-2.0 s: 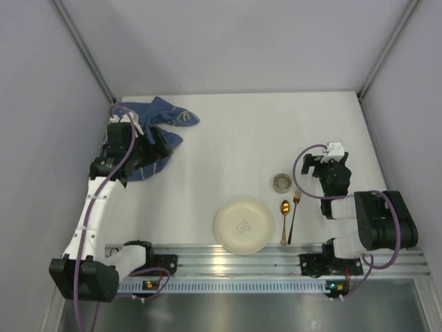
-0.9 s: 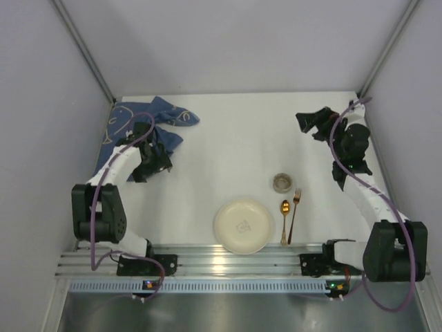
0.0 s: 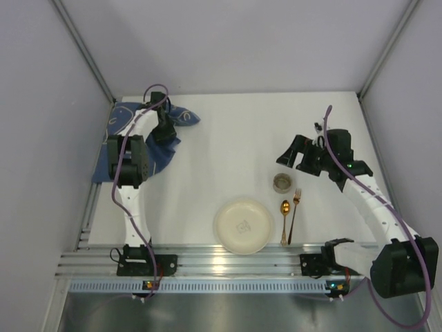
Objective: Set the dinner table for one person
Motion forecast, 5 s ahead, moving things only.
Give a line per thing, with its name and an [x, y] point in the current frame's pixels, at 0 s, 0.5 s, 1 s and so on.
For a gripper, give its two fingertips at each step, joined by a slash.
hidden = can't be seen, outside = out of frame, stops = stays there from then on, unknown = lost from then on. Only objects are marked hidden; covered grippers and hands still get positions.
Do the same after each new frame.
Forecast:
blue cloth placemat: [140, 136] [145, 137] [190, 146] [209, 151] [209, 151] [209, 151] [223, 144] [246, 136] [245, 136] [241, 138] [231, 145]
robot's left gripper: [164, 144]/[173, 140] [177, 148]/[177, 148] [225, 148]/[243, 151] [210, 131]/[234, 131] [171, 187]/[194, 183] [162, 194]/[184, 186] [175, 174]/[195, 167] [177, 179]/[197, 172] [178, 169]/[196, 163] [189, 168]/[189, 168] [172, 187]/[193, 181]
robot's right gripper: [278, 160]/[297, 166] [278, 162]/[296, 168] [280, 162]/[299, 168] [277, 154]/[297, 162] [269, 136]/[285, 143] [269, 148]/[271, 149] [294, 148]/[294, 148] [294, 143]/[295, 144] [288, 153]/[305, 159] [293, 159]/[313, 166] [293, 178]/[312, 185]

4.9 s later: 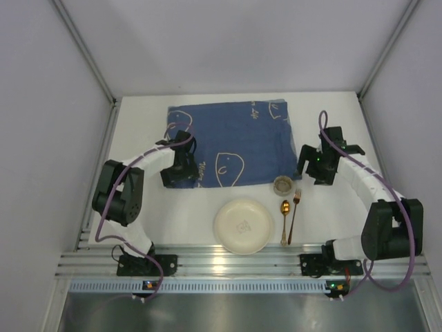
small beige cup: [282, 185] [282, 185] [282, 186] [282, 180] [280, 165] [271, 125] [273, 119] [269, 122] stops
robot's left gripper: [173, 186]/[193, 181] [178, 173]/[201, 167] [165, 185]/[189, 178] [162, 196]/[185, 188] [163, 196]/[186, 189] [165, 197]/[188, 190] [168, 195]/[192, 189] [181, 188]/[203, 184] [184, 188]/[206, 183] stops
robot's right gripper: [294, 176]/[314, 183] [285, 184]/[303, 189] [278, 188]/[296, 191] [281, 188]/[293, 191] [289, 181]/[289, 181] [274, 114]/[275, 114] [278, 124]/[279, 125] [272, 116]/[287, 123] [286, 101]/[293, 108] [280, 99]/[284, 104] [284, 103]/[284, 103]

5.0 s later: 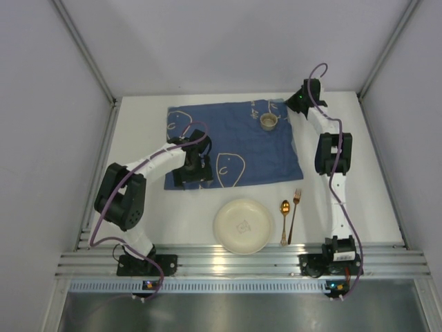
blue cloth placemat: [231, 145] [231, 145] [234, 141] [239, 137] [239, 138] [239, 138] [239, 138] [233, 138] [223, 145] [220, 148] [220, 148]
small beige cup: [269, 122] [269, 122] [270, 118] [273, 114] [273, 113] [274, 113] [274, 113] [270, 116] [262, 123] [259, 125] [259, 125]
robot's left gripper: [185, 188]/[207, 185] [183, 187]/[205, 184] [182, 191]/[204, 187] [183, 192]/[205, 186] [187, 193]/[208, 187] [183, 180]/[204, 174] [179, 185]/[198, 180] [183, 178]/[183, 178] [163, 188]/[179, 181] [163, 190]/[180, 183] [157, 191]/[174, 183]
robot's right gripper: [284, 103]/[284, 103] [281, 103]/[281, 103] [285, 100]/[285, 100] [288, 87]/[288, 88] [288, 81]/[299, 91] [289, 90]/[296, 98] [299, 88]/[310, 101] [310, 127]/[324, 139] [295, 192]/[315, 205] [297, 213]/[306, 217] [298, 206]/[304, 209]

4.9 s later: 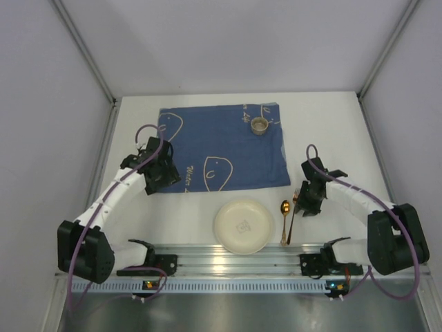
copper fork: [293, 214] [292, 214] [290, 213] [290, 212] [290, 208] [293, 200] [285, 176] [279, 171] [255, 164] [207, 148] [189, 148]
robot's left gripper: [158, 190]/[176, 182] [156, 191]/[174, 183] [156, 191]/[173, 183] [156, 191]/[173, 183] [156, 192]/[173, 183] [175, 186]/[194, 181] [235, 188]/[250, 188] [266, 190]/[278, 191] [269, 194]/[269, 194] [208, 160]/[208, 160] [191, 151]/[191, 151]
robot's right gripper: [297, 212]/[303, 214] [297, 209]/[302, 211] [294, 207]/[298, 209] [291, 203]/[296, 205] [290, 197]/[290, 197] [294, 187]/[295, 188] [289, 160]/[289, 160] [280, 159]/[280, 159] [270, 150]/[290, 163] [294, 160]/[315, 174] [292, 169]/[313, 183]

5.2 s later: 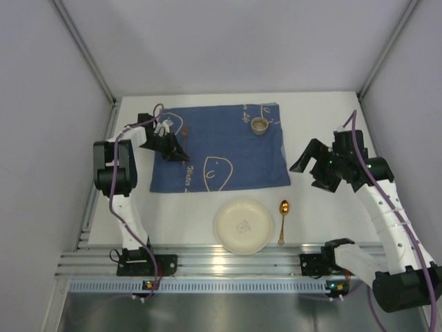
gold spoon: [283, 221] [283, 221] [283, 221] [283, 221] [281, 221] [279, 198] [265, 164] [253, 158] stops
robot's left gripper: [189, 159]/[190, 159] [178, 171]/[192, 160] [162, 152]/[179, 142] [160, 163]/[178, 152] [158, 168]/[177, 157] [156, 179]/[176, 169] [156, 186]/[175, 176] [155, 188]/[175, 178] [154, 187]/[175, 178] [157, 187]/[177, 178] [187, 213]/[207, 210]
robot's right gripper: [292, 169]/[313, 183] [291, 169]/[312, 182] [284, 207]/[305, 214] [282, 215]/[291, 217] [282, 218]/[282, 218] [283, 193]/[283, 193] [267, 158]/[267, 158] [251, 153]/[257, 154] [277, 155]/[277, 155] [282, 155]/[283, 155] [309, 138]/[325, 146]

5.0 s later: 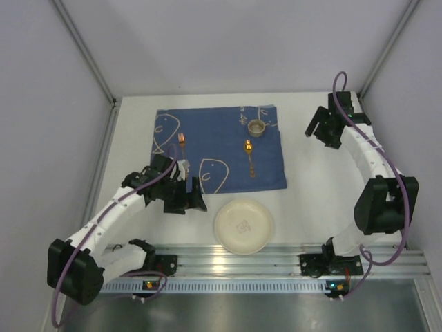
cream plate: [244, 226] [244, 225] [245, 218] [222, 153] [220, 161] stops
robot's left gripper: [186, 212]/[206, 209] [210, 225]/[226, 223] [221, 219]/[221, 219] [199, 159]/[199, 159] [199, 167]/[199, 167] [186, 164]/[204, 157] [142, 148]/[162, 140] [139, 174]/[161, 171] [144, 161]/[164, 160] [147, 163]/[168, 162] [147, 163]/[168, 162]
robot's right gripper: [307, 136]/[324, 145] [313, 160]/[328, 167] [318, 167]/[331, 173] [314, 180]/[326, 186] [312, 183]/[324, 189] [306, 182]/[325, 191] [285, 159]/[304, 169] [263, 161]/[285, 163] [253, 174]/[273, 174] [242, 171]/[262, 167] [304, 159]/[333, 159]

